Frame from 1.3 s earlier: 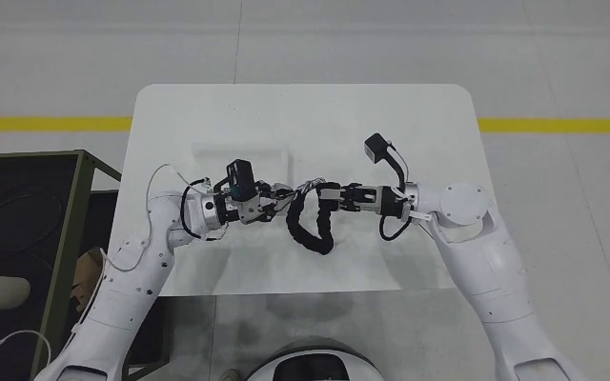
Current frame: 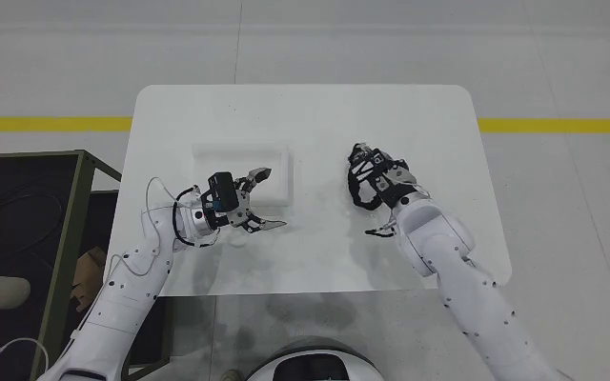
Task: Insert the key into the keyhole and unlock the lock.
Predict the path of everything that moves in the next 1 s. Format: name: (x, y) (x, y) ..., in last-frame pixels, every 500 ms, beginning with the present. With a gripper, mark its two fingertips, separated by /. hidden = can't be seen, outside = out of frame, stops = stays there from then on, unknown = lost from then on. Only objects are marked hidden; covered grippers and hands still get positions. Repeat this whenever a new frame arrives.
robot's left gripper: (267, 166)/(285, 227) (248, 156)/(275, 213) (221, 144)/(255, 195)
robot's right gripper: (374, 157)/(376, 156) (381, 156)/(383, 155) (373, 149)/(389, 159)

